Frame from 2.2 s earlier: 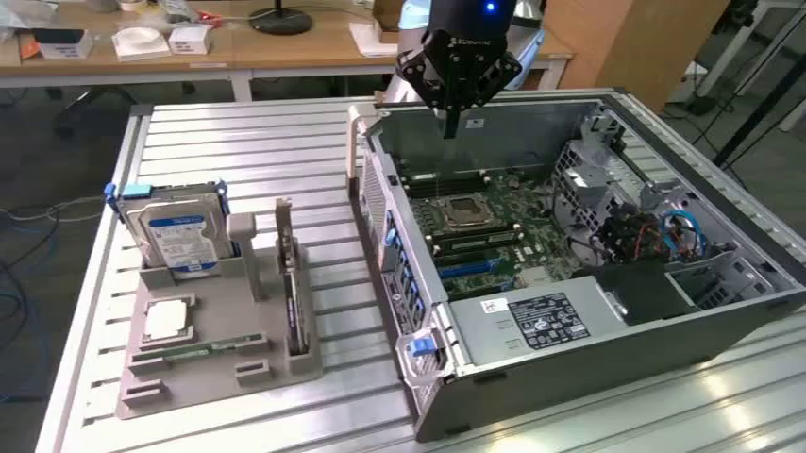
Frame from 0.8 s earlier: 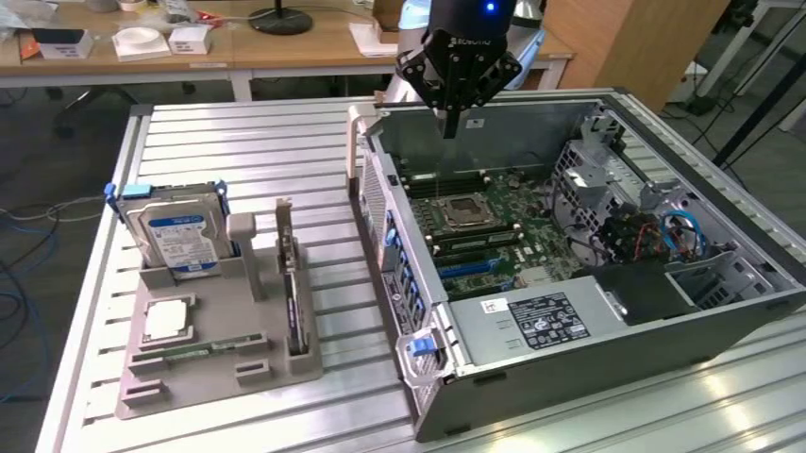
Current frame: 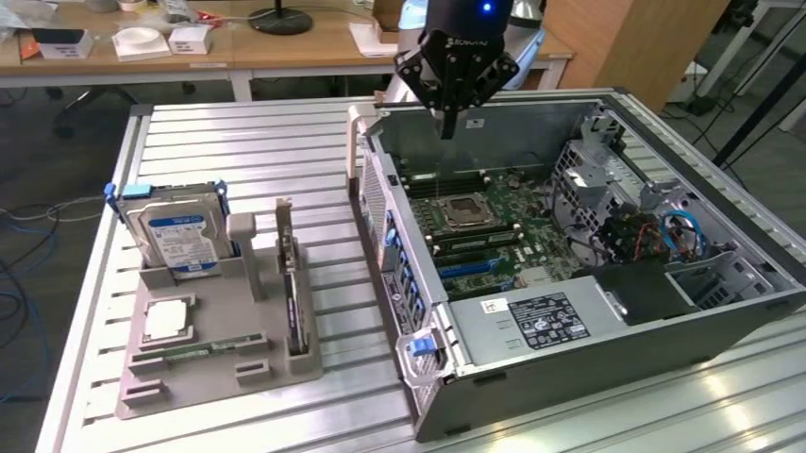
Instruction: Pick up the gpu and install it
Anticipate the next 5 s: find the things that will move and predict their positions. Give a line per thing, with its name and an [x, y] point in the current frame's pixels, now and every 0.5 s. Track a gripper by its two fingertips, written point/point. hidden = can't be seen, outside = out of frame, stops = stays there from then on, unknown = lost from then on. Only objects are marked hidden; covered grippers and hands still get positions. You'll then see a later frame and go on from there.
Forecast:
gripper: [443, 134]/[443, 134] [437, 135]/[437, 135] [431, 137]/[431, 137] [425, 139]/[424, 139] [422, 139]/[422, 139] [422, 139]/[422, 139] [421, 140]/[421, 140] stops

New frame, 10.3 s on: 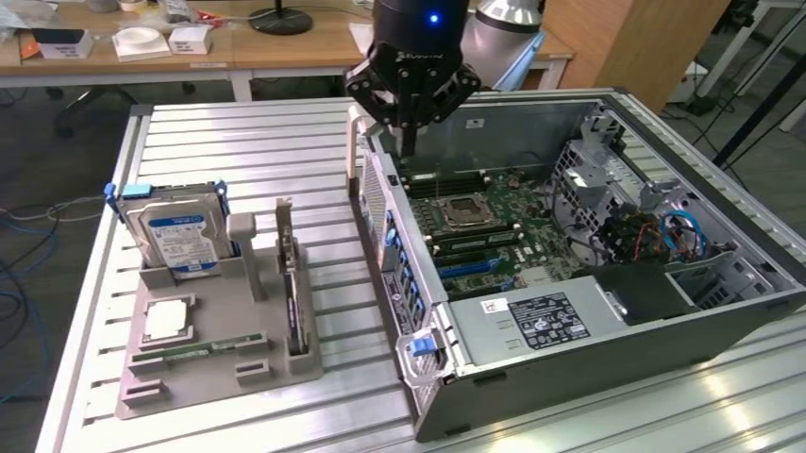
gripper: [404, 152]/[404, 152] [403, 152]/[402, 152] [401, 153]/[401, 153] [400, 154]/[399, 154] [398, 155]/[397, 155] [395, 156]/[395, 156] [393, 157]/[393, 157] [391, 158]/[390, 158] [388, 160]/[388, 160] stops

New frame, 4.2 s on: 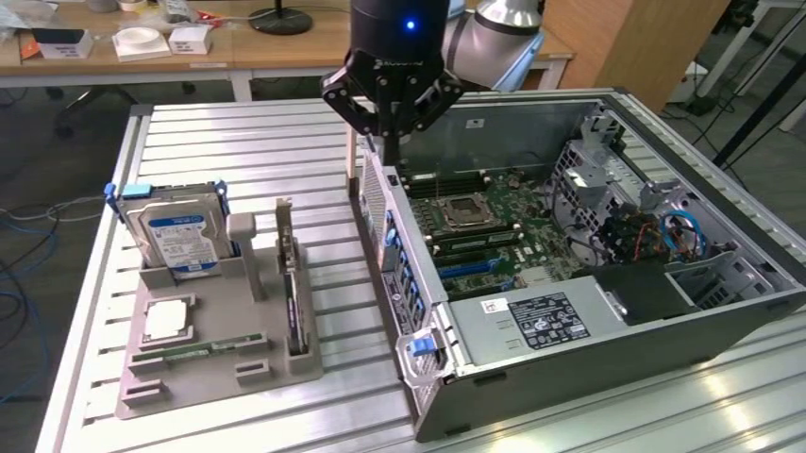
gripper: [387, 161]/[387, 161] [385, 162]/[384, 162] [383, 163]/[382, 163] [381, 165]/[380, 165] [378, 166]/[378, 166] [376, 167]/[375, 167] [374, 168]/[373, 168] [371, 169]/[371, 169] [368, 170]/[368, 170] [365, 172]/[365, 172] [361, 173]/[360, 173]

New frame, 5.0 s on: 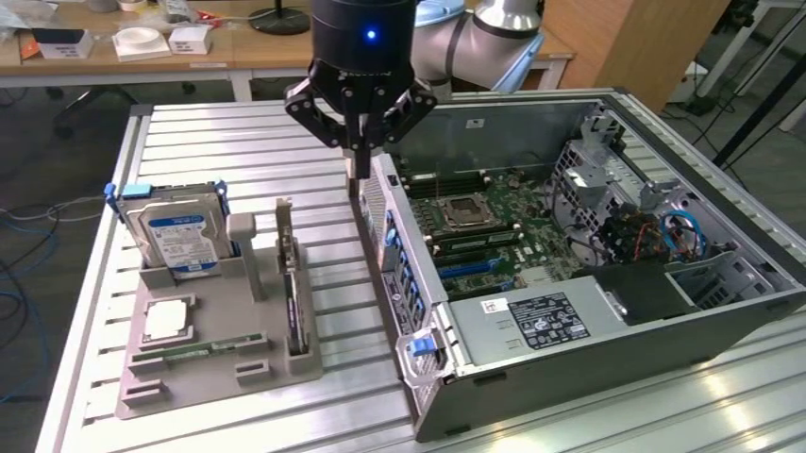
gripper: [361, 173]/[360, 173] [355, 175]/[354, 175] [347, 175]/[346, 176] [339, 176]/[338, 176] [331, 177]/[330, 177] [323, 178]/[322, 178] [315, 179]/[315, 179] [308, 180]/[307, 180] [300, 181]/[300, 181] [292, 182]/[292, 182] [285, 183]/[284, 183]

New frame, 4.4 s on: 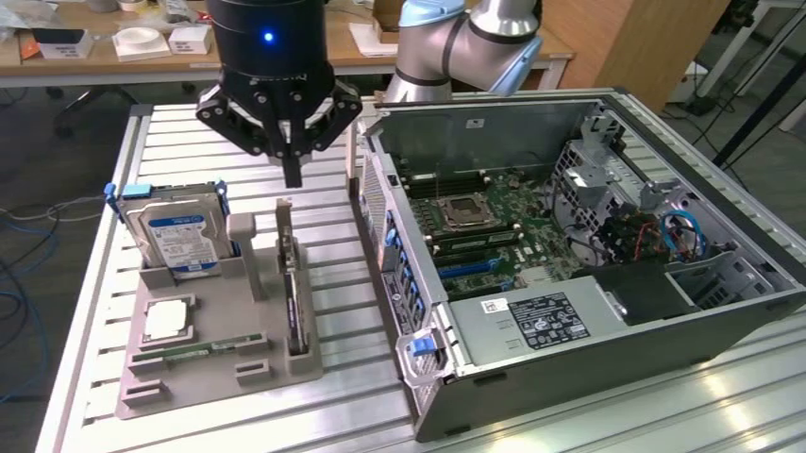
gripper: [294, 182]/[293, 182] [286, 183]/[285, 183] [278, 184]/[278, 184] [271, 185]/[270, 185] [269, 186]/[268, 186] [269, 186]/[268, 186] [269, 186]/[268, 186] [276, 185]/[261, 186] [286, 184]/[250, 186] stops

